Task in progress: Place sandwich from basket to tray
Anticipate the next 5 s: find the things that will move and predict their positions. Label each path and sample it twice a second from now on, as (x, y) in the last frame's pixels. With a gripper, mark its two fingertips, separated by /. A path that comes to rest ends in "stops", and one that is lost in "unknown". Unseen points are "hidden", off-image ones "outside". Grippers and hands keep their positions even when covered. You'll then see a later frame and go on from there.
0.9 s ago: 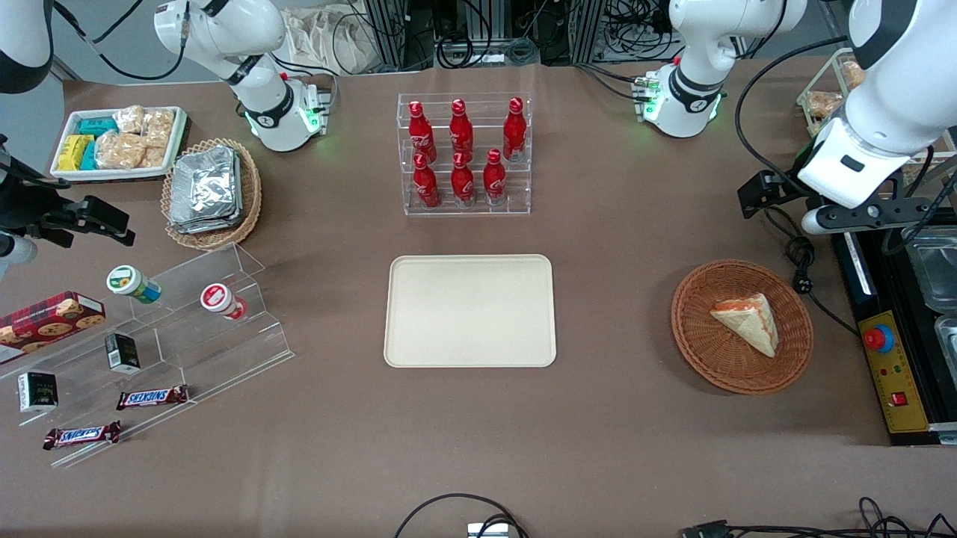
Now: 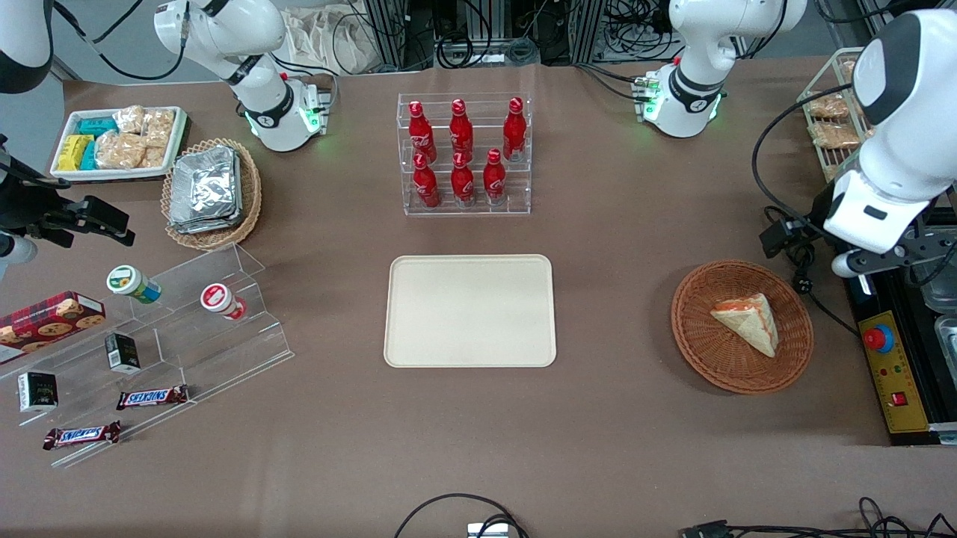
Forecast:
triangular sandwich: (751, 321) (751, 321) (751, 321) (751, 321) (751, 321) (751, 321) (752, 323) (765, 314) (740, 291) (666, 270) (588, 299)
gripper: (769, 254)/(823, 241) (771, 283)/(811, 255) (777, 308)/(810, 277) (758, 325)/(784, 294) (748, 329)/(770, 298) (740, 329)/(761, 298) (742, 320)/(750, 309) (765, 305)/(771, 300) (776, 271)/(785, 269) (677, 245)/(687, 245) (579, 269)/(588, 269)

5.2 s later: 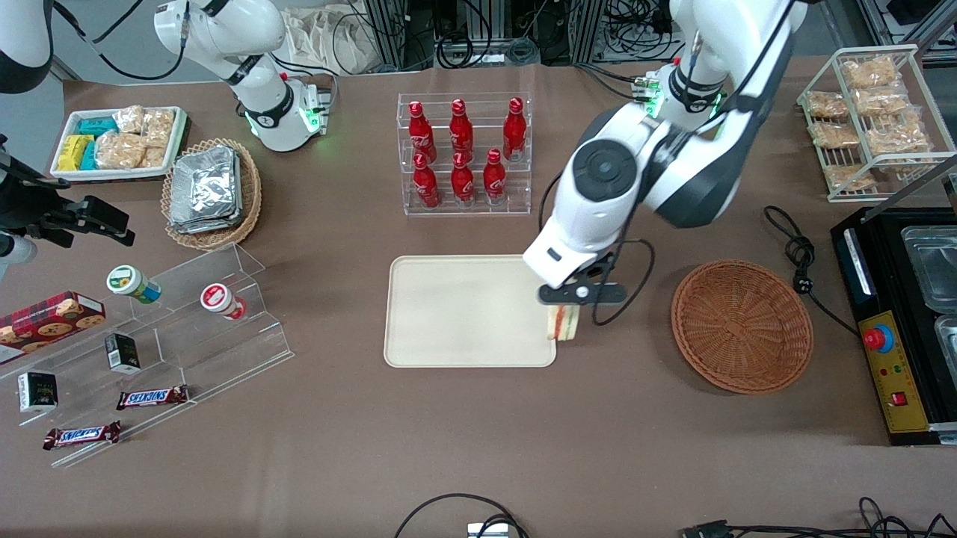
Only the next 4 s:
triangular sandwich: (564, 309) (542, 329) (537, 327) stops
gripper: (560, 280)/(569, 280) (543, 311)/(551, 311) (535, 310)/(543, 310) (530, 309)/(540, 309) (516, 309)/(553, 309) (531, 325)/(574, 322) (626, 324)/(676, 319) (755, 262)/(810, 256) (771, 239)/(828, 233)

